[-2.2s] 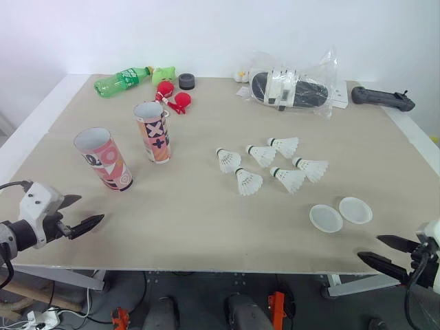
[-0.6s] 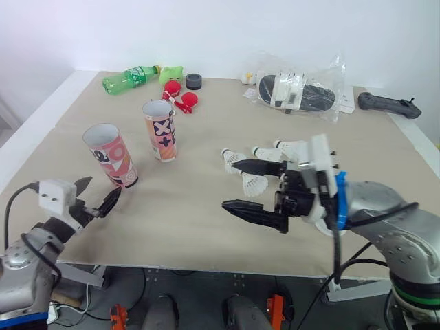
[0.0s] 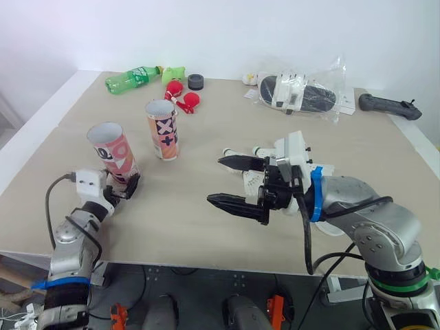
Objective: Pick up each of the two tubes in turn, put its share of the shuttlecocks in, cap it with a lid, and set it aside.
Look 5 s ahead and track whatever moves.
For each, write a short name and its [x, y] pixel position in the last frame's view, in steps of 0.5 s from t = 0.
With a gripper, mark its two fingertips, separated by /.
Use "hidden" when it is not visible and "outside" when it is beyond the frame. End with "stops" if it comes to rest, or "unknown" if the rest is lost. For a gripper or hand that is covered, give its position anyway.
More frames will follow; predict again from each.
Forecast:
pink tube with circle pattern: [115, 155] [115, 153] [124, 160] [142, 173] [150, 181] [156, 188] [157, 189] [157, 189] [159, 189] [162, 188] [164, 188]
white shuttlecock: [255, 182] [255, 181] [255, 181] [255, 181] [253, 181] [256, 178] [258, 177] [260, 178] [244, 170] [212, 166] [185, 174]
left gripper: [109, 168]/[138, 173] [112, 162]/[143, 164] [122, 169]/[148, 175] [136, 184]/[157, 197] [137, 193]/[147, 211] [142, 199]/[151, 217] [144, 200]/[153, 218] [145, 200]/[155, 218] [148, 199]/[157, 217] [150, 199]/[160, 217] [151, 199]/[161, 217]
right gripper: [217, 160]/[206, 198] [221, 159]/[208, 192] [244, 158]/[228, 186] [272, 168]/[253, 191] [262, 183]/[235, 195] [260, 181]/[229, 189] [259, 178]/[233, 183] [256, 177]/[245, 179] [242, 174]/[234, 176] [213, 174]/[208, 177] [190, 163]/[189, 185]

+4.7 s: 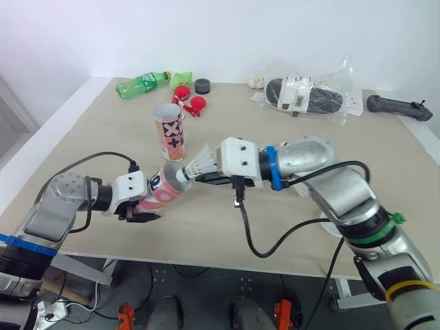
pink tube with circle pattern: [164, 188] [164, 188] [164, 188] [164, 188] [164, 188] [164, 188] [164, 188] [166, 187] [174, 186] [178, 185] [178, 185]
white shuttlecock: [197, 167] [177, 178] hidden hidden hidden hidden hidden hidden hidden hidden hidden
white shuttlecock: hidden hidden [243, 160] [242, 160] [240, 158] [222, 140] [197, 164] hidden hidden hidden hidden
white shuttlecock: [300, 183] hidden hidden [300, 182] [300, 182] [301, 183] hidden hidden [316, 188] [316, 187] [312, 186]
white shuttlecock: hidden hidden [325, 173] [324, 173] [324, 173] hidden hidden hidden [341, 179] [342, 180] [344, 176]
round white plastic lid: [337, 223] hidden [338, 224] [337, 224] [337, 224] hidden hidden hidden [353, 234] stops
left gripper: [151, 199]/[161, 217] [151, 199]/[161, 217] [151, 199]/[161, 217] [151, 199]/[161, 217] [151, 199]/[161, 217] [151, 199]/[161, 217] [152, 199]/[162, 217] [154, 198]/[163, 216] [163, 197]/[172, 215] [167, 196]/[176, 214] [167, 196]/[176, 214]
right gripper: [198, 175]/[195, 179] [185, 155]/[186, 189] [240, 151]/[221, 175] [246, 158]/[220, 172] [241, 157]/[228, 161] [219, 146]/[213, 149] [196, 172]/[192, 176] [189, 161]/[185, 195] [304, 183]/[282, 201] [324, 187]/[294, 198] [311, 183]/[291, 189]

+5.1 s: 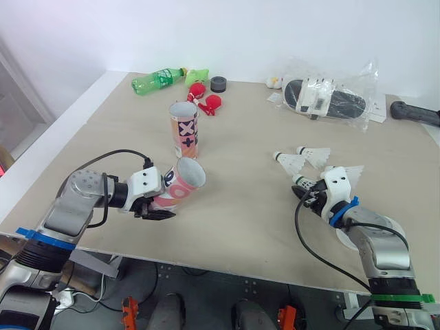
white shuttlecock: [310, 186] [314, 188] [236, 151] [192, 171] [188, 177] hidden hidden hidden hidden hidden [193, 177]
right gripper: [309, 181]/[291, 187] [307, 186]/[300, 190] [227, 159]/[223, 163] [201, 165]/[197, 184] [204, 156]/[204, 185] [196, 165]/[196, 186] [187, 174]/[188, 187] [179, 184]/[180, 188] [187, 179]/[188, 183] [196, 174]/[197, 178] [199, 172]/[200, 176]

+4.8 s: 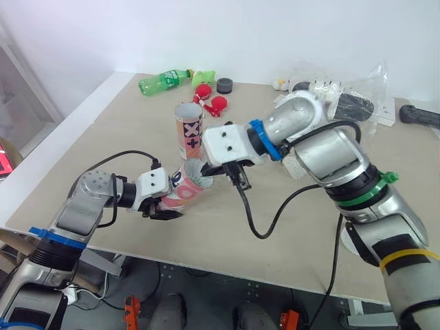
pink tube with circle pattern: [185, 186] [185, 186] [184, 186] [184, 186] [186, 186] [186, 186] [185, 186] [184, 186] [187, 185] [187, 185] [197, 182]
left gripper: [175, 196]/[183, 214] [175, 196]/[183, 214] [175, 196]/[183, 214] [175, 196]/[184, 214] [176, 196]/[184, 214] [177, 196]/[185, 214] [176, 196]/[184, 214] [175, 196]/[184, 214] [178, 195]/[186, 213] [178, 195]/[187, 214] [189, 193]/[200, 211]
right gripper: [201, 171]/[201, 175] [196, 175]/[197, 179] [191, 179]/[192, 183] [186, 184]/[188, 188] [203, 152]/[204, 157] [192, 179]/[195, 183] [185, 185]/[187, 188] [186, 181]/[188, 185] [190, 177]/[192, 181] [187, 182]/[189, 186] [238, 168]/[242, 182]

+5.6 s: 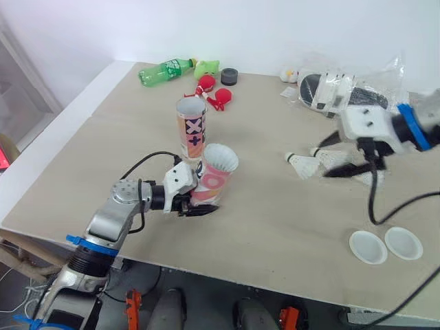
pink tube with circle pattern: [213, 177] [237, 175] [234, 181] [233, 181] [241, 179] stops
white shuttlecock: [219, 162] [239, 162] [236, 168] [234, 168] [242, 167] hidden hidden hidden hidden hidden hidden
white shuttlecock: [366, 174] [360, 170] [357, 170] [355, 170] [351, 168] stops
round white plastic lid: [368, 247] [365, 243] [364, 241] [358, 244] [262, 144] [248, 157] [249, 160] stops
left gripper: [206, 190]/[219, 207] [232, 186]/[251, 201] [230, 189]/[249, 204] [229, 188]/[247, 203] [234, 188]/[252, 203] stops
right gripper: [318, 146]/[323, 175] [355, 199]/[368, 232] [355, 214]/[366, 246] [350, 226]/[351, 232] [256, 121]/[256, 129] [240, 139]/[242, 145] [241, 142]/[243, 149] [241, 143]/[245, 152] [238, 140]/[246, 154] [235, 136]/[247, 155] [236, 155]/[241, 164]

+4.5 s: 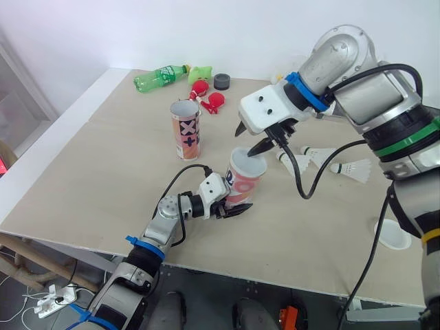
pink tube with circle pattern: [244, 179] [244, 179] [243, 179] [243, 179] [243, 179] [243, 179] [244, 179] [241, 179] [237, 182] [229, 187] [221, 186]
white shuttlecock: [351, 169] [351, 169] [350, 169] [348, 169] [347, 169] [347, 169] [348, 170] [350, 170] [345, 168] [338, 166] [336, 166]
round white plastic lid: [248, 162] [248, 162] [246, 162] [246, 163] [246, 164] [247, 164] [247, 163] [243, 161] [240, 163] [230, 168] [222, 167]
left gripper: [235, 188]/[253, 204] [235, 188]/[253, 204] [234, 188]/[252, 204] [233, 188]/[251, 204] [233, 189]/[251, 204] [233, 189]/[251, 204] [234, 188]/[251, 204] [233, 188]/[252, 204] [230, 190]/[246, 210] [219, 192]/[232, 218] [206, 195]/[218, 221]
right gripper: [235, 136]/[247, 155] [236, 155]/[241, 164] [232, 161]/[235, 166] [232, 164]/[235, 168] [233, 166]/[236, 171] [237, 163]/[239, 167] [241, 159]/[244, 163] [255, 138]/[255, 145] [256, 163]/[245, 179] [245, 188]/[225, 211] [230, 188]/[210, 210]

